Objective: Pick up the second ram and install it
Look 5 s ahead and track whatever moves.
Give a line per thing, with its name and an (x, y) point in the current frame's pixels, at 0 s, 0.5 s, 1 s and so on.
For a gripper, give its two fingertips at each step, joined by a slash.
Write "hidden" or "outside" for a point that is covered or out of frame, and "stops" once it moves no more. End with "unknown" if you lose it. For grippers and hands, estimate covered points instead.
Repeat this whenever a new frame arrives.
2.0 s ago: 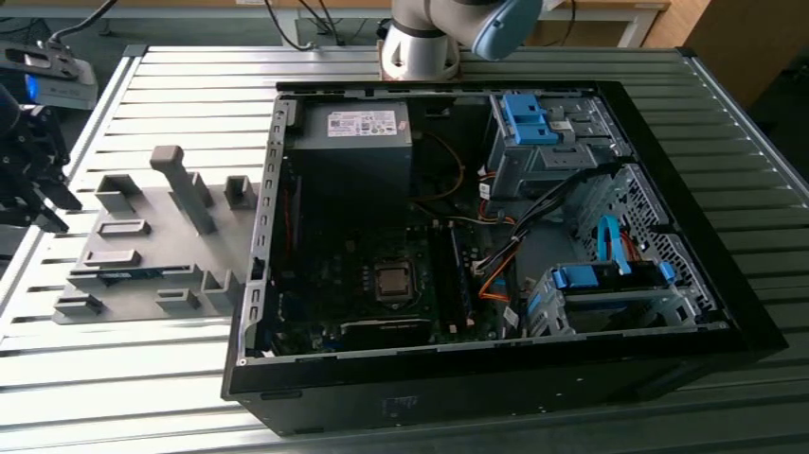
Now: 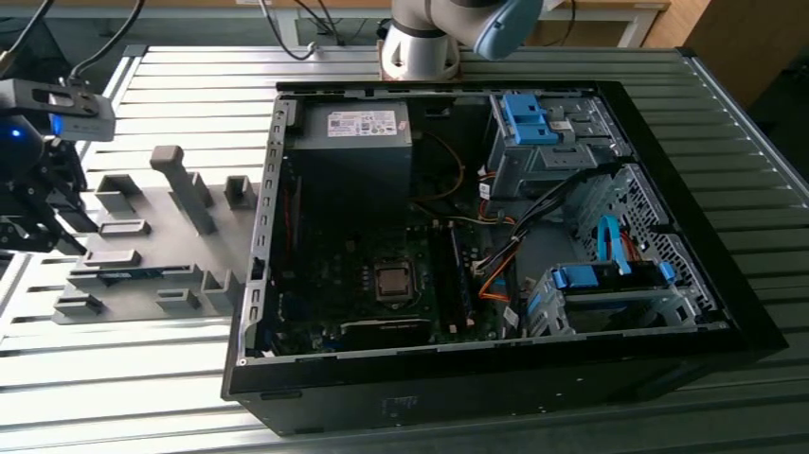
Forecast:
gripper: (88, 246)/(78, 268) (93, 251)/(84, 273) (96, 252)/(86, 274) (98, 255)/(88, 277) (103, 259)/(94, 280) (109, 263)/(100, 284) (109, 263)/(100, 284) (112, 265)/(103, 286) (116, 269)/(108, 290) (121, 273)/(113, 293) (124, 276)/(117, 295)

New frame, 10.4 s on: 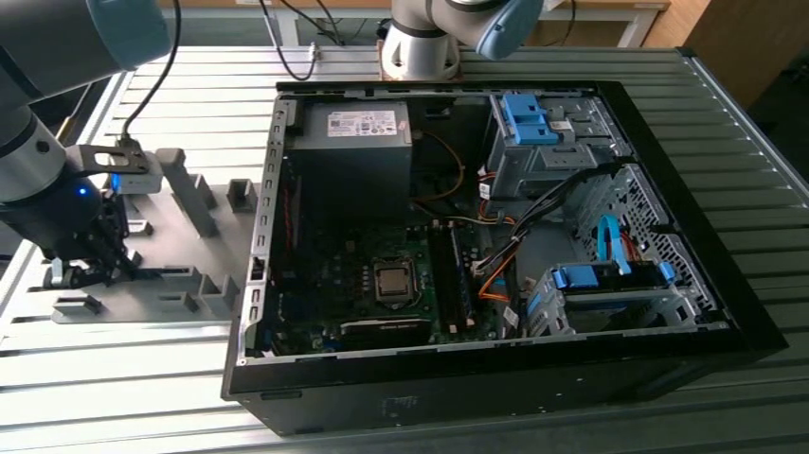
RAM stick: (131, 275) (131, 274) (131, 274) (131, 273) (127, 270) (123, 267) (120, 263) (119, 261) stops
gripper: (129, 287)/(128, 290) (129, 287)/(129, 290) (129, 287)/(129, 290) (129, 287)/(128, 290) (126, 284)/(125, 287) (121, 280)/(120, 283) (116, 275)/(115, 278) stops

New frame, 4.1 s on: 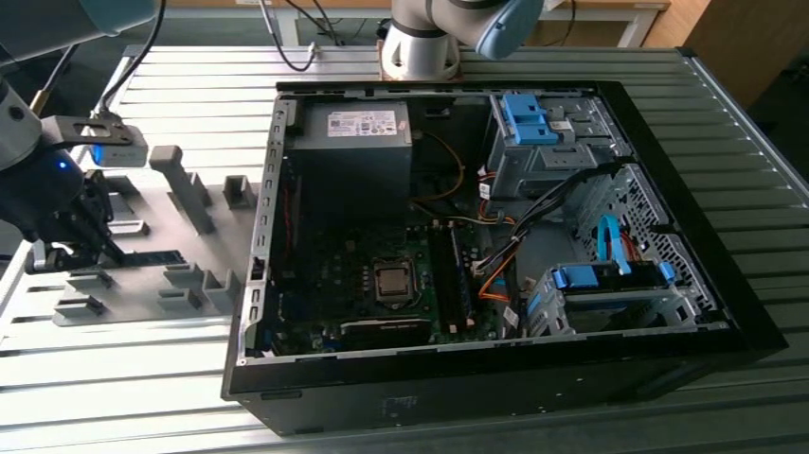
RAM stick: (119, 261) (117, 259) (115, 257) (114, 255) (112, 253) (110, 251) (109, 250) (108, 249) (106, 246) (100, 239) (91, 227)
gripper: (116, 275)/(115, 278) (115, 274)/(114, 277) (112, 271)/(111, 274) (110, 269)/(109, 272) (108, 268)/(108, 271) (107, 267)/(107, 270) (106, 265)/(105, 268) (105, 264)/(104, 267) (104, 264)/(103, 267) (97, 257)/(96, 260) (85, 246)/(84, 249)

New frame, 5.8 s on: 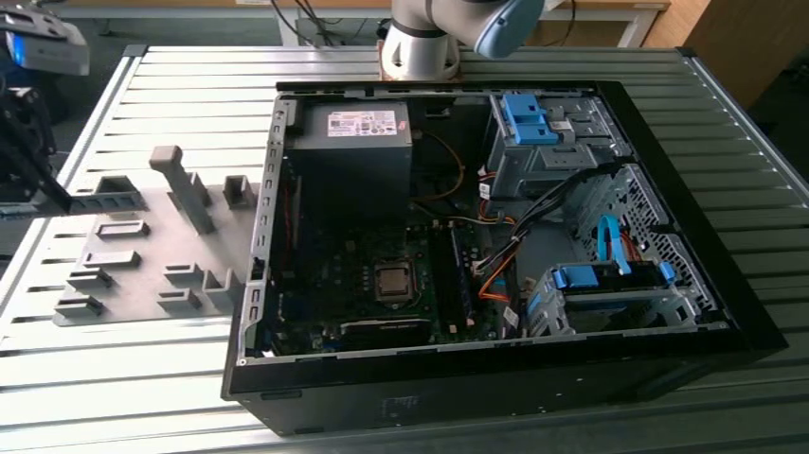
RAM stick: (67, 204) (53, 189) (38, 174) (32, 167) (27, 161) (22, 155) (18, 150) (17, 146) (22, 146) (27, 146) (31, 146)
gripper: (64, 226)/(62, 229) (49, 212)/(47, 215) (34, 198)/(32, 202) (21, 186)/(19, 189) (8, 175)/(7, 178) (6, 172)/(4, 176) (5, 172)/(4, 175) (8, 172)/(6, 175) (15, 171)/(13, 175) stops

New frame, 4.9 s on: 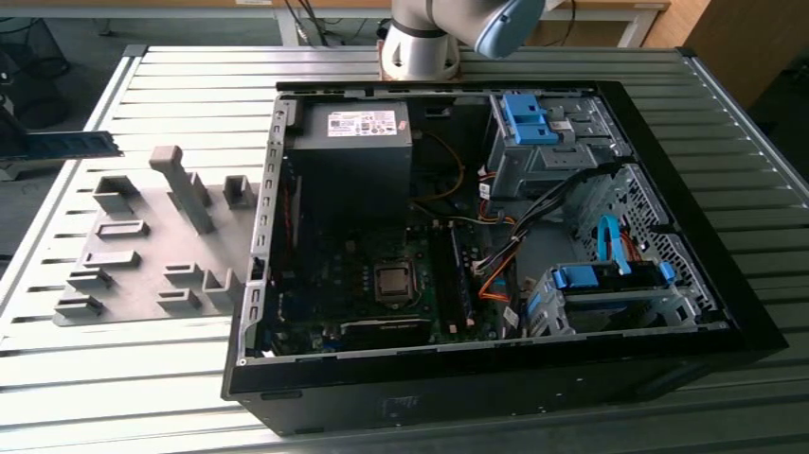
RAM stick: (30, 146) (32, 146) (36, 146) (40, 146) (44, 146) (48, 146) (52, 146) (56, 146) (61, 146) (66, 146) (71, 145)
gripper: (21, 171)/(19, 175) (24, 171)/(22, 174) (27, 171)/(25, 174) (30, 171)/(29, 174) (34, 171)/(32, 174) (39, 170)/(37, 174) (42, 170)/(41, 174) (46, 170)/(44, 173) (50, 170)/(49, 173) (55, 170)/(54, 173) (61, 169)/(59, 173)

